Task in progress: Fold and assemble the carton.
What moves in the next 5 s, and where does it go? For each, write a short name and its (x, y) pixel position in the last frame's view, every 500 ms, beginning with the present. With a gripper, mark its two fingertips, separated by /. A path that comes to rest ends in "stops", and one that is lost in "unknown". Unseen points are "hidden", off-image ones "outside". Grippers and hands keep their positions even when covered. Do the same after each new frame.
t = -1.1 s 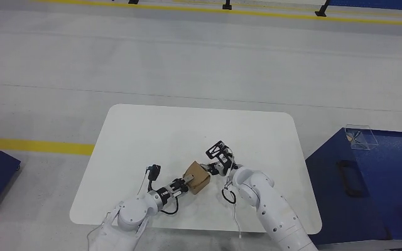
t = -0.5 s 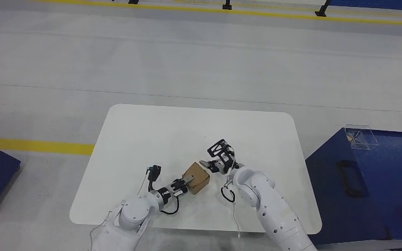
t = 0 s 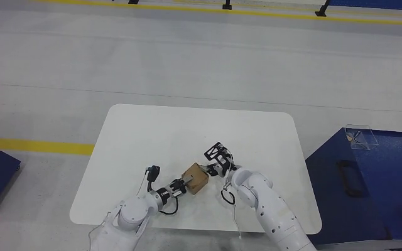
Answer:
robot's left gripper: (183, 186)/(191, 176) (177, 181)/(186, 169) (169, 173)/(183, 169) (173, 176)/(197, 201) (175, 172)/(199, 195) (181, 174)/(195, 185) (183, 179)/(190, 175) (158, 170)/(164, 161) (184, 172)/(197, 180) (190, 177)/(190, 177) (190, 173)/(190, 173)
robot's right gripper: (199, 167)/(223, 148) (201, 161)/(227, 143) (196, 164)/(219, 144) (188, 163)/(210, 143) (188, 163)/(210, 143) (195, 152)/(220, 136) (203, 147)/(229, 133) stops

